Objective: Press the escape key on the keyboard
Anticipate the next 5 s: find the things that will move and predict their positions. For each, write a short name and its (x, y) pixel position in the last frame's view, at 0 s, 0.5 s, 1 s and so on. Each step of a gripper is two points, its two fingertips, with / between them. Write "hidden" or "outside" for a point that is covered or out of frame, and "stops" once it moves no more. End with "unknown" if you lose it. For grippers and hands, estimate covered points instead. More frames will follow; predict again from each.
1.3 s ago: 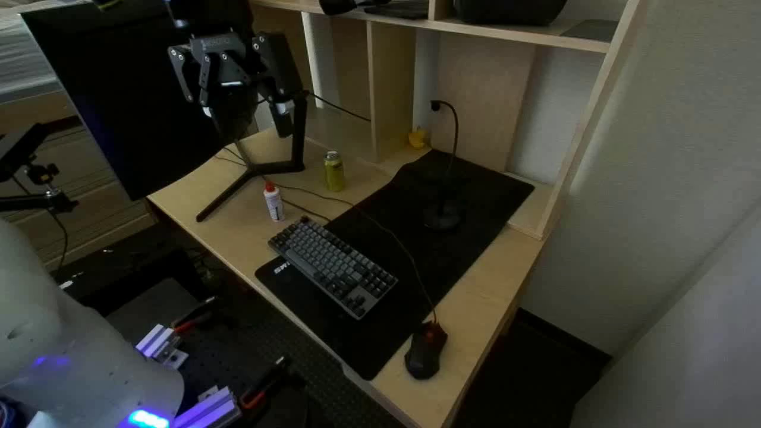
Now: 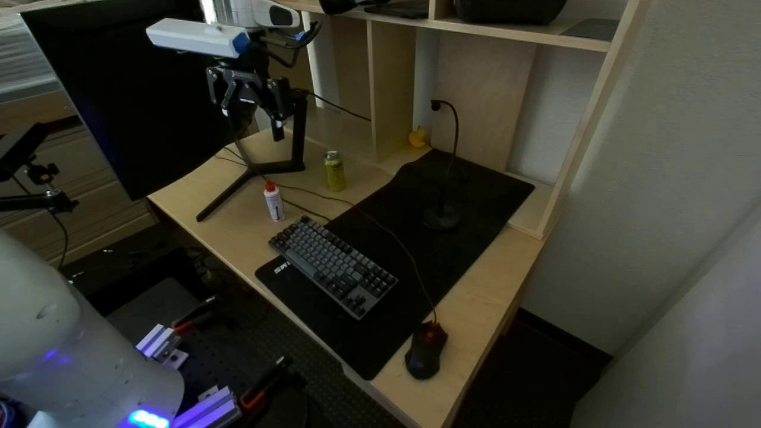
gripper: (280, 138)/(240, 130) (289, 132)/(243, 130) (287, 129)/(239, 128) (306, 110)/(261, 121) (300, 106)/(256, 119) (312, 161)/(275, 168) (322, 175)/(287, 180) (335, 198)/(303, 202) (334, 203)/(303, 208) stops

